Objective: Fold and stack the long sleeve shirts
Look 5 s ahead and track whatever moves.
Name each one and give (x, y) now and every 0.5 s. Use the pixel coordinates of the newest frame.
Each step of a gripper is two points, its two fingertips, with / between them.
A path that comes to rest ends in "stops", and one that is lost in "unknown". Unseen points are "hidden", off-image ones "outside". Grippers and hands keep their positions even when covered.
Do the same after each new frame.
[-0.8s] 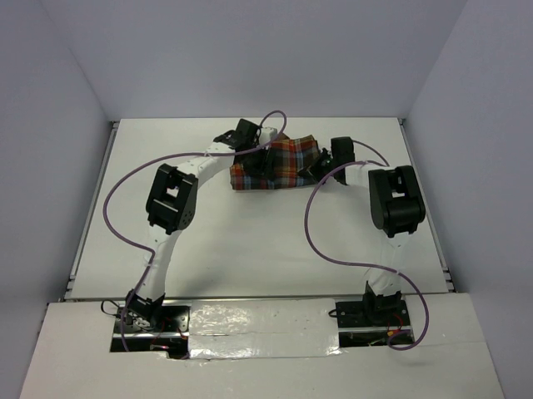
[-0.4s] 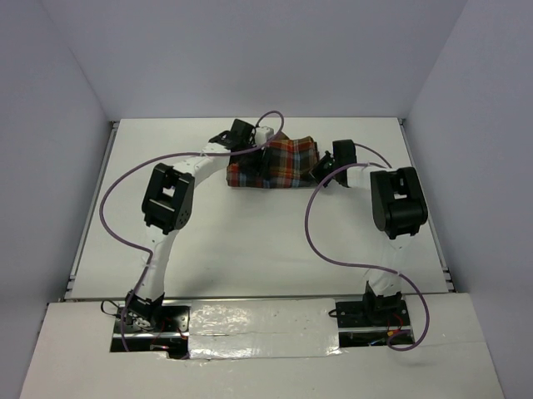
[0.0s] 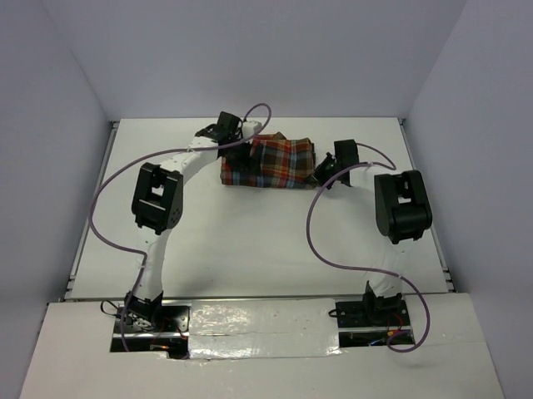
folded plaid shirt: (268, 162) (268, 162) (268, 162) (265, 171) (264, 189) (263, 194) (263, 194) (263, 194) (265, 192) (269, 181) (271, 174)
robot's left gripper: (245, 168)/(260, 173) (209, 163)/(225, 165) (220, 176)/(226, 176) (222, 188)/(222, 188) (201, 220)/(216, 224) (198, 179)/(215, 181) (210, 174)/(219, 174) (219, 175)/(219, 175) (222, 166)/(222, 166) (227, 156)/(227, 156) (219, 152)/(229, 153)
robot's right gripper: (306, 180)/(306, 180) (306, 176)/(314, 183) (307, 182)/(314, 189) (310, 189)/(310, 189) (306, 224)/(317, 232) (314, 149)/(325, 155) (301, 166)/(311, 171) (300, 170)/(311, 175) (310, 173)/(310, 173) (313, 167)/(313, 167) (311, 154)/(318, 158)

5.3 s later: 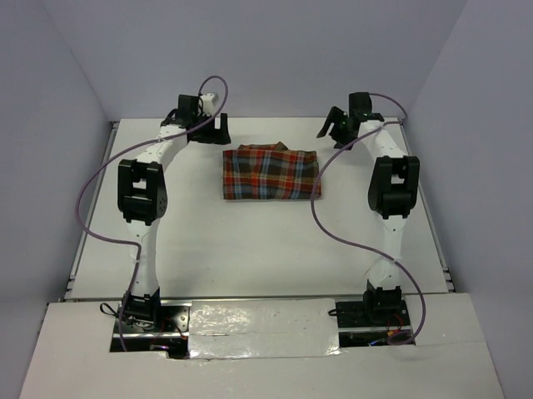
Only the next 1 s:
robot's left gripper: (210, 139)/(229, 141) (158, 141)/(182, 142) (152, 186)/(177, 186)
robot's right gripper: (319, 137)/(335, 147) (356, 156)/(377, 170) (359, 176)/(381, 190)

